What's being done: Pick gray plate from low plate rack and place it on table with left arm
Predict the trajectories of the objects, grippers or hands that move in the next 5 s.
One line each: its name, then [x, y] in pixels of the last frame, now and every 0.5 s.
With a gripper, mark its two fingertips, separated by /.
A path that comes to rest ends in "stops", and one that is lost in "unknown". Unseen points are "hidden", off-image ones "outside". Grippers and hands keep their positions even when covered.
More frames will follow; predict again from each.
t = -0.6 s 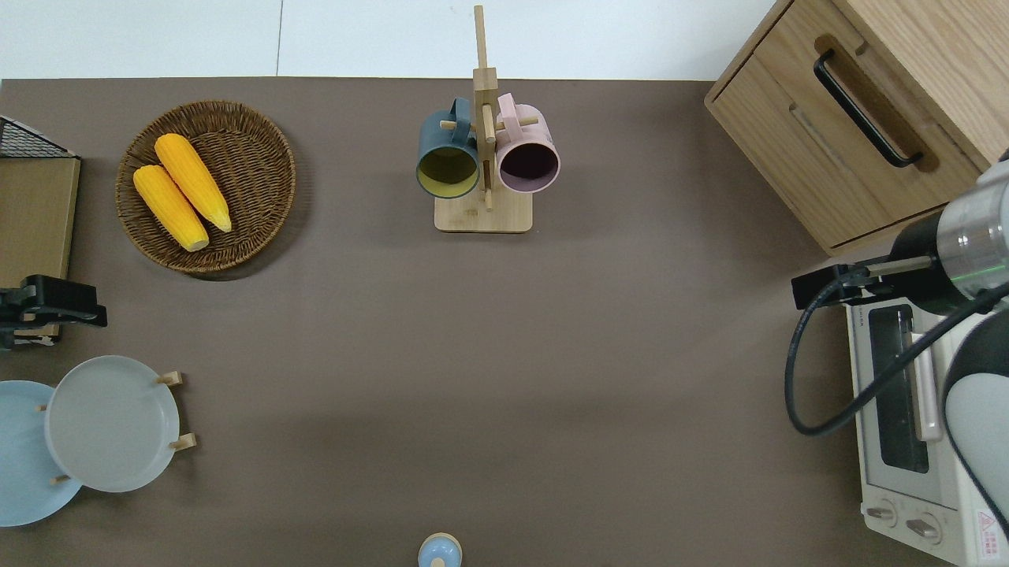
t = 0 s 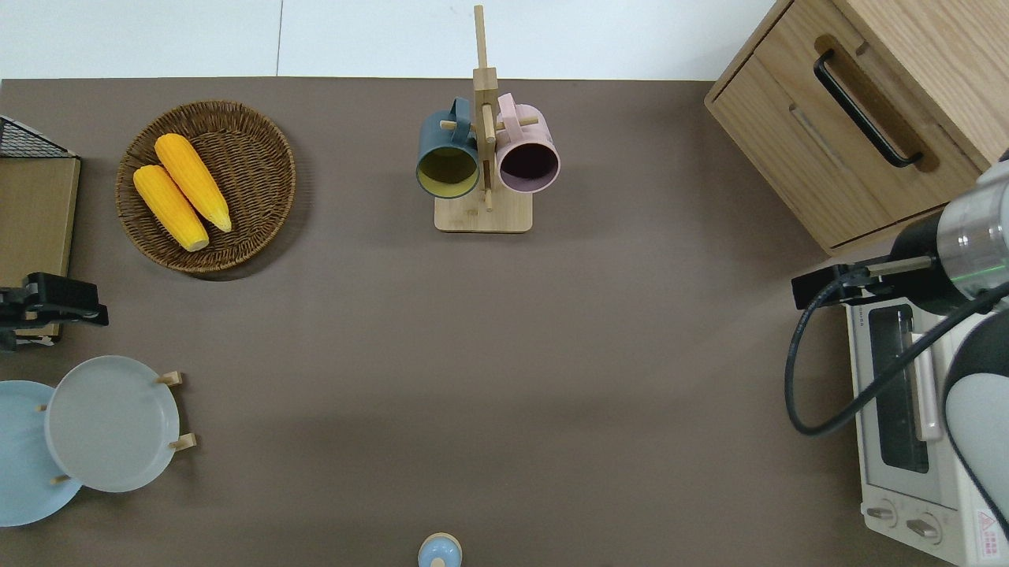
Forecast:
gray plate: [112, 424] [112, 424] [112, 424] [112, 424] [112, 424] [112, 424] [111, 424] [110, 424] [101, 419] [95, 411] [148, 400]
robot's left gripper: [111, 319]/[26, 343] [104, 327]/[15, 350] [104, 373]/[10, 384] [88, 416]/outside [88, 436]/outside [87, 437]/[1, 438] [77, 438]/[39, 439] [76, 435]/[63, 435] [68, 431]/[58, 432] [57, 425]/[46, 426] [104, 420]/[94, 421]

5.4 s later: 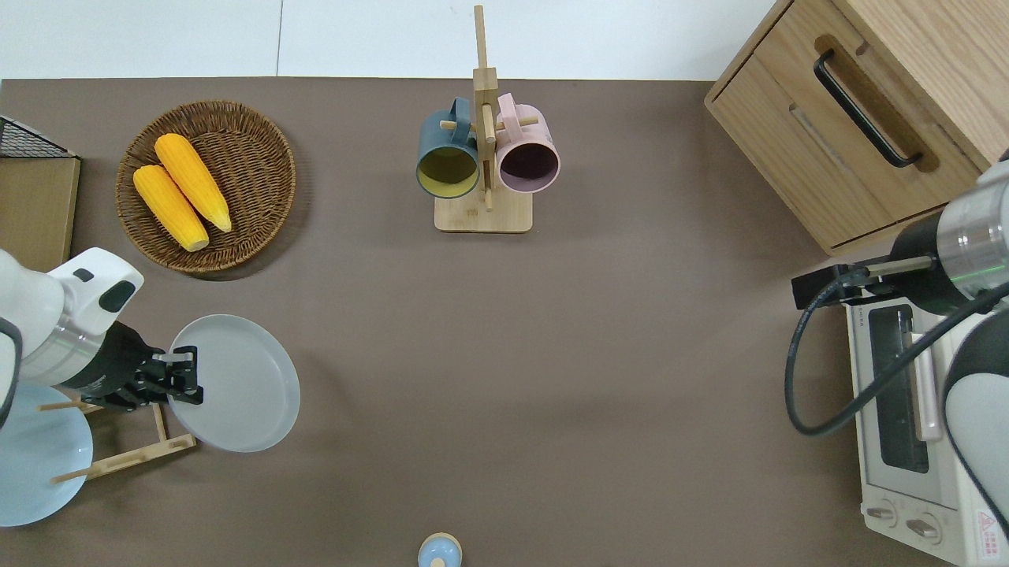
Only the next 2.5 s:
gray plate: [233, 383] [271, 389] [309, 394] [328, 394] stops
robot's left gripper: [193, 400]/[185, 403] [278, 391]/[271, 393] [277, 416]/[269, 418] [304, 414]/[248, 430] [246, 363]/[182, 380] [150, 333]/[72, 356]

